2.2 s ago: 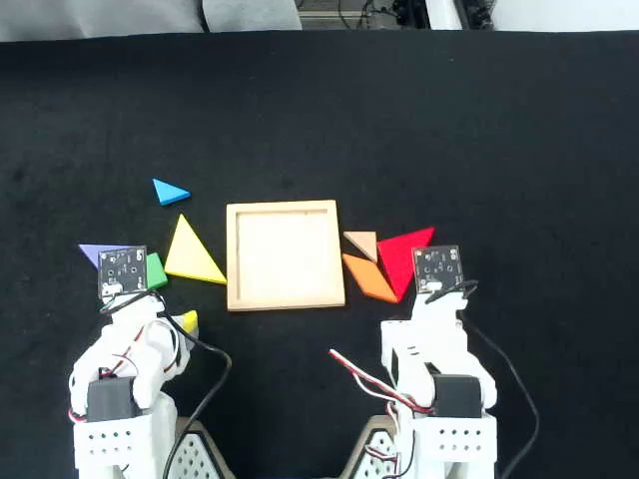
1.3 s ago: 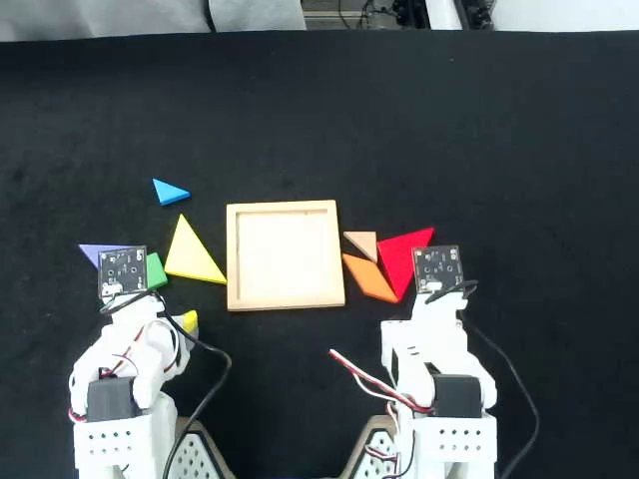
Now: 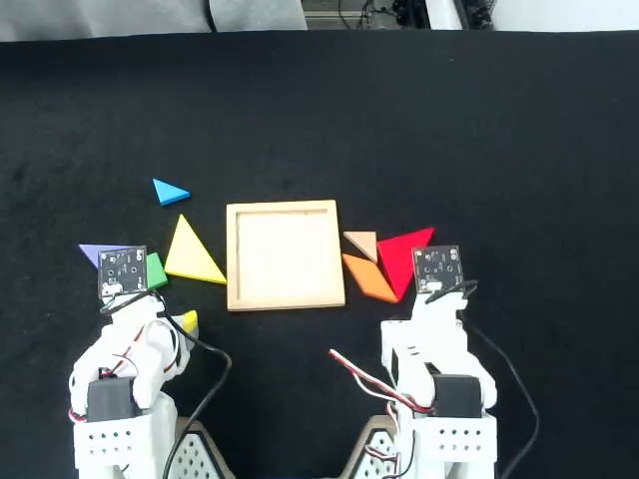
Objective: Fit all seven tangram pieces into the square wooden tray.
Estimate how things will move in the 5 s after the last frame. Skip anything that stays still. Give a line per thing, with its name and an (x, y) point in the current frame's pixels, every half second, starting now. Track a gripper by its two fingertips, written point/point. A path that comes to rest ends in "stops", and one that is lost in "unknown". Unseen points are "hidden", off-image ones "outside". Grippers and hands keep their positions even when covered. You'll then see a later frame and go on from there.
left gripper: (138, 315)/(194, 312) (140, 315)/(197, 312) (164, 317)/(220, 319) (90, 249)/(143, 232) (99, 249)/(157, 237) (113, 248)/(171, 235) (141, 253)/(186, 219) (155, 270)/(197, 225) (154, 275)/(198, 225) (153, 279)/(200, 224) (154, 281)/(200, 224)
right gripper: (419, 305)/(427, 305) (419, 305)/(427, 305) (419, 305)/(427, 305) (398, 256)/(407, 255) (401, 236)/(408, 235) (399, 221)/(406, 219) (389, 221)/(396, 219) (388, 222)/(395, 220) (385, 222)/(392, 220) stops

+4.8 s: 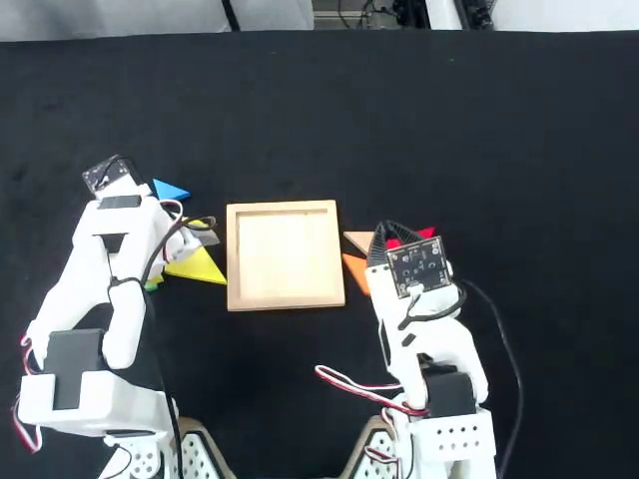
large yellow triangle: (191, 256) (191, 256) (191, 256) (191, 256) (187, 253) (206, 261) (237, 267) (269, 272) (289, 275) (289, 276) (280, 286)
left gripper: (153, 281)/(201, 224) (155, 280)/(198, 226) (158, 279)/(195, 228) (161, 278)/(193, 231) (154, 270)/(192, 228) (187, 261)/(235, 228) (220, 268)/(265, 240) (250, 279)/(289, 256) (266, 283)/(308, 266) (263, 237)/(309, 223) (258, 262)/(298, 261)
right gripper: (381, 223)/(388, 221) (381, 223)/(388, 221) (381, 223)/(388, 221) (380, 223)/(388, 222) (380, 223)/(388, 222) (401, 218)/(408, 217) (430, 214)/(437, 214) (460, 211)/(467, 211) (478, 210)/(485, 210) stops

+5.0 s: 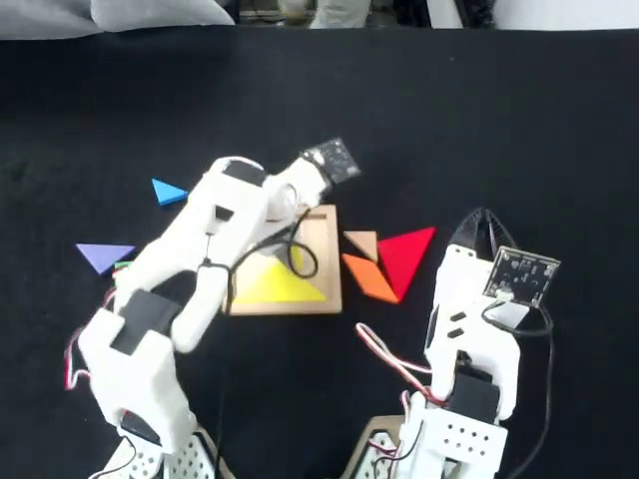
left gripper: (258, 262)/(298, 261) (252, 249)/(296, 244) (225, 267)/(267, 271) (218, 244)/(270, 249) (155, 230)/(234, 230) (131, 258)/(209, 247) (138, 265)/(216, 254) stops
right gripper: (478, 209)/(486, 209) (478, 209)/(485, 209) (478, 209)/(485, 209) (478, 209)/(485, 209) (472, 208)/(479, 208) (445, 214)/(454, 214) (425, 232)/(440, 229) (419, 210)/(455, 206) (397, 232)/(440, 232) (397, 235)/(442, 237) (397, 237)/(444, 241)

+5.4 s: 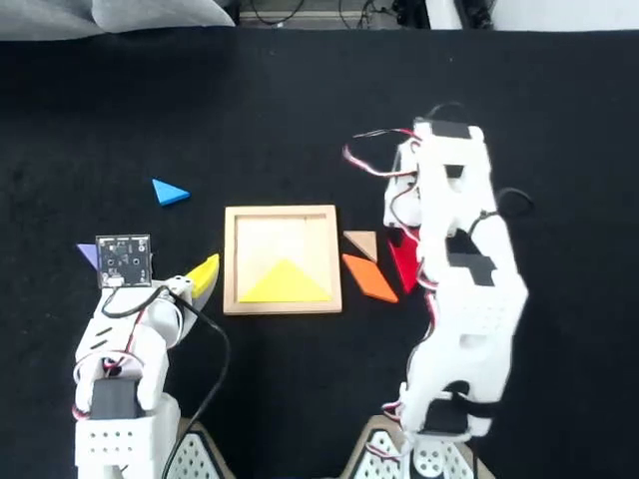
right gripper: (397, 239)/(445, 244) (413, 224)/(458, 228) (410, 221)/(456, 227) (395, 228)/(444, 236) (385, 236)/(437, 243) (382, 243)/(434, 247) (398, 247)/(439, 251) (400, 234)/(442, 245) (380, 236)/(432, 242) (385, 247)/(436, 249) (399, 249)/(441, 253)

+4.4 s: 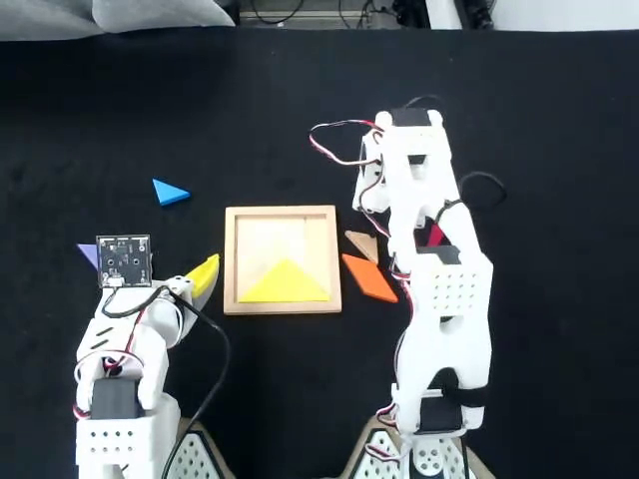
large red triangle: (416, 251) (418, 251) (418, 251) (412, 254) (429, 265) (429, 271) (428, 276) (424, 281) (421, 269) (381, 251) (313, 238)
left gripper: (140, 265)/(218, 254) (140, 265)/(218, 254) (140, 265)/(218, 254) (140, 265)/(218, 254) (140, 265)/(218, 254) (140, 265)/(218, 254) (140, 265)/(218, 254) (140, 265)/(218, 254) (140, 265)/(218, 254) (121, 269)/(197, 255) (90, 276)/(163, 257)
right gripper: (381, 246)/(434, 247) (399, 250)/(441, 253) (399, 242)/(441, 249) (402, 256)/(437, 255) (414, 259)/(448, 261) (414, 263)/(446, 266) (414, 266)/(444, 271) (413, 269)/(440, 275) (411, 256)/(439, 262) (369, 238)/(397, 241) (298, 224)/(326, 223)

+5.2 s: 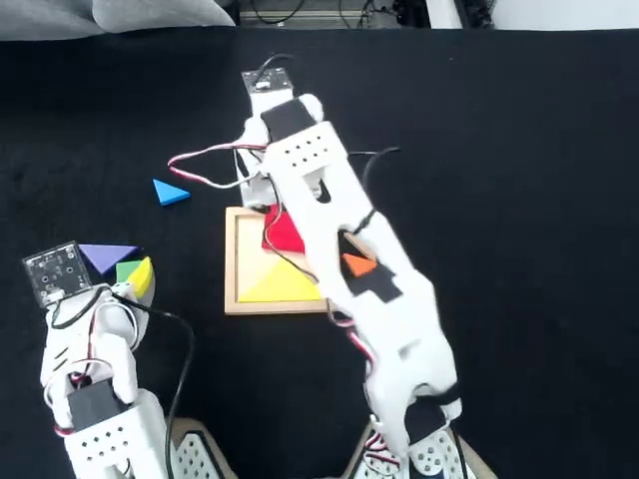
large red triangle: (287, 233) (287, 234) (287, 236) (286, 237) (286, 237) (283, 235) (268, 229) (262, 228) stops
left gripper: (78, 278)/(149, 257) (84, 277)/(155, 258) (90, 275)/(162, 258) (83, 278)/(154, 258) (78, 278)/(149, 257) (78, 278)/(149, 257) (77, 278)/(148, 257) (73, 279)/(144, 257) (68, 281)/(139, 257) (62, 283)/(133, 257) (60, 283)/(131, 257)
right gripper: (270, 219)/(298, 216) (270, 228)/(298, 219) (270, 237)/(299, 222) (264, 259)/(302, 227) (261, 256)/(302, 226) (263, 254)/(304, 224) (276, 229)/(314, 205) (273, 220)/(310, 199) (261, 223)/(296, 201) (249, 226)/(283, 204) (247, 225)/(281, 202)

